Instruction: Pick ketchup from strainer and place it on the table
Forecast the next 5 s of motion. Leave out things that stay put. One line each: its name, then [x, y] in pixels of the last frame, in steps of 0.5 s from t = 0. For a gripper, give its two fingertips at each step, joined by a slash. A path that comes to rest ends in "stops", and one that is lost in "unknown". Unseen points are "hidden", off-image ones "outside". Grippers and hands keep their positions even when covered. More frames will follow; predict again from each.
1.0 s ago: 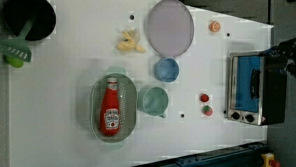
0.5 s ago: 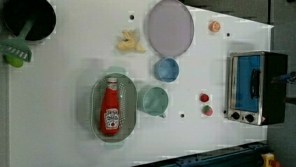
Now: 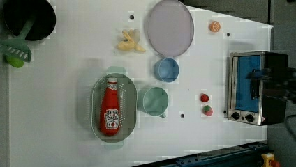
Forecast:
red ketchup bottle: [111, 109] [111, 109] [111, 109] [111, 109] [111, 109] [112, 109] [119, 113] [122, 115] [152, 100] [193, 78] [232, 61]
black robot gripper: [247, 76]/[264, 92] [157, 107]/[176, 110] [120, 122]/[139, 125] [108, 120]/[126, 121] [104, 116]/[122, 117] [102, 114]/[120, 115] [110, 118]/[125, 119] [109, 121]/[128, 123] [139, 106]/[159, 107] [181, 81]/[200, 86] [220, 61]/[238, 70]

